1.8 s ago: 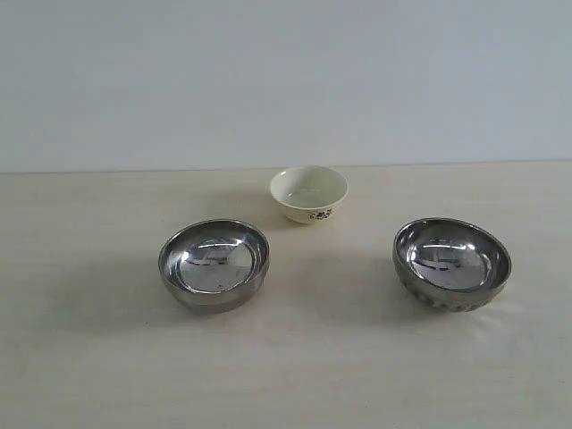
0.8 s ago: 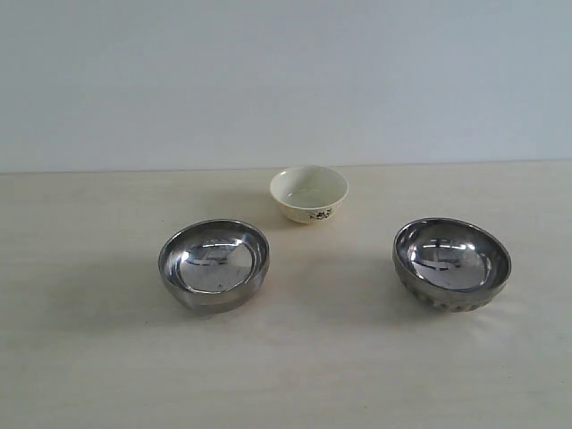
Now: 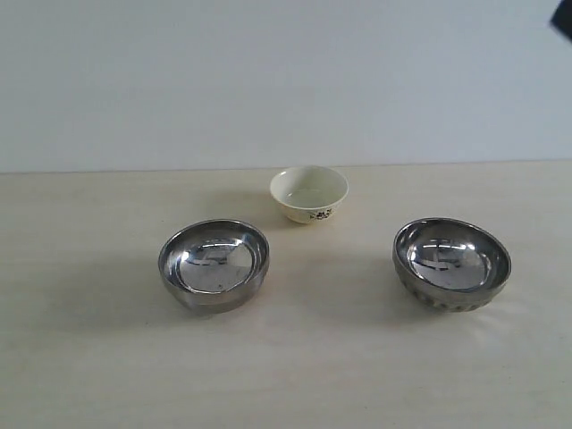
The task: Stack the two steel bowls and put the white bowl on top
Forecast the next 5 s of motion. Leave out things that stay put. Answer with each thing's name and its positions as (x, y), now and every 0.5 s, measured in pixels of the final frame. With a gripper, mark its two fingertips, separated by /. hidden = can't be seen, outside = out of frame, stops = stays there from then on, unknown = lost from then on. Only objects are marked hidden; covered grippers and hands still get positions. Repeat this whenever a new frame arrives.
smooth steel bowl: (214, 265) (214, 265) (214, 265) (214, 265) (195, 276) (227, 265) (287, 260) (306, 279) (307, 275) (317, 270) (319, 271)
robot's right gripper: (551, 5)/outside (320, 195)/(392, 176) (210, 254)/(281, 237) (207, 278)/(272, 265) (238, 280)/(244, 280) (250, 226)/(251, 226) (340, 244)/(341, 244) (355, 266)/(356, 266) (355, 263)/(355, 263) (357, 264)/(364, 262) (354, 243)/(387, 238)

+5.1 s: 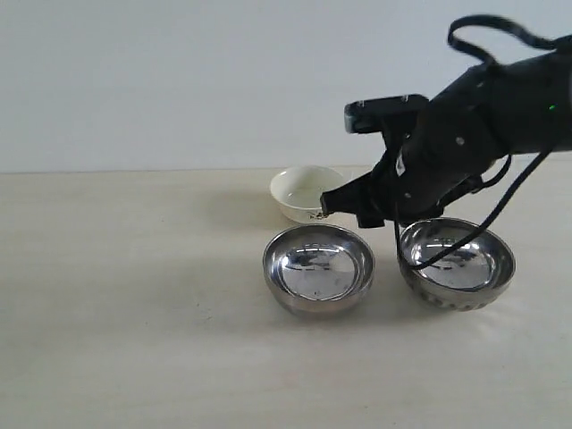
dimpled steel bowl: (457, 264) (457, 264) (456, 268) (402, 262) (347, 256) (317, 252) (317, 256) (317, 262) (317, 263) stops
robot's right gripper: (358, 221)/(393, 215) (517, 253)/(558, 254) (505, 280)/(509, 280) (480, 224)/(481, 224) (359, 222)/(360, 222) (359, 242)/(360, 242) (359, 244)/(359, 244) (357, 245)/(361, 245) (349, 219)/(366, 219) (358, 218)/(358, 218) (359, 227)/(359, 227)

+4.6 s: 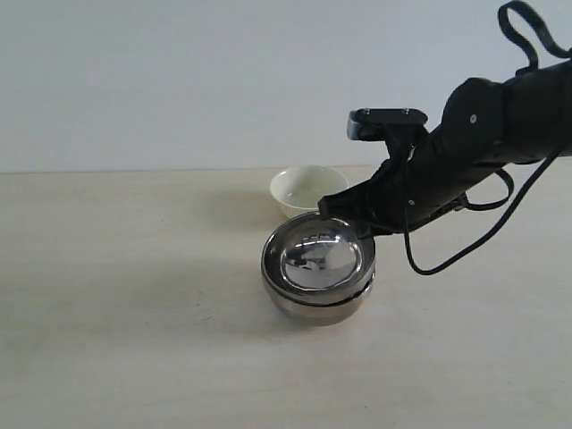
white ceramic bowl: (309, 194) (309, 194) (309, 194) (309, 194) (309, 194) (306, 194) (299, 188) (300, 167) (308, 140) (334, 203) (341, 243)
robot's right gripper: (359, 231)/(359, 231) (361, 220)/(361, 220) (372, 238)/(372, 238) (365, 202)/(366, 201) (333, 178)/(375, 178) (319, 189)/(349, 189) (330, 184)/(331, 184) (328, 143)/(328, 143) (341, 103)/(341, 103) (375, 173)/(376, 173) (379, 217)/(379, 217)

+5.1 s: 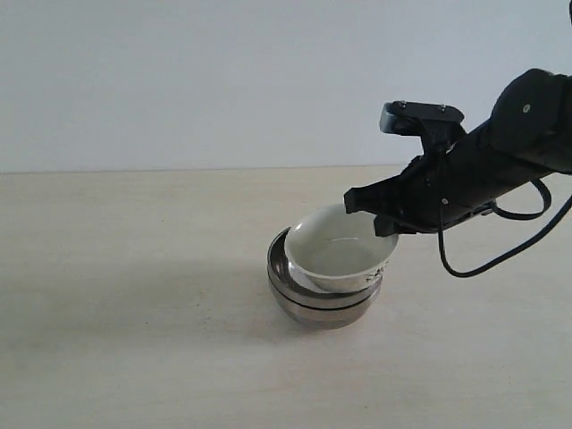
white ceramic bowl: (341, 249) (337, 255) (332, 261) (328, 266) stops
robot's right gripper: (378, 226)/(379, 226) (365, 238)/(366, 238) (355, 235)/(364, 235) (335, 240)/(337, 239) (303, 292)/(303, 292) (301, 239)/(301, 239) (318, 215)/(319, 215) (320, 221)/(320, 221) (321, 218)/(321, 218) (320, 197)/(320, 197) (326, 98)/(327, 98)

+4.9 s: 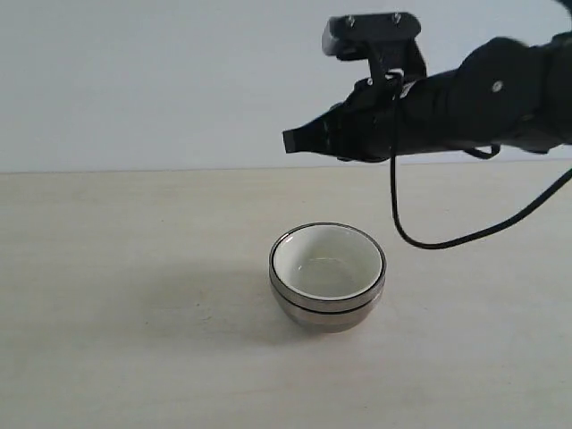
robot's right gripper: (321, 134)/(321, 134) outside outside outside outside outside outside outside outside outside outside

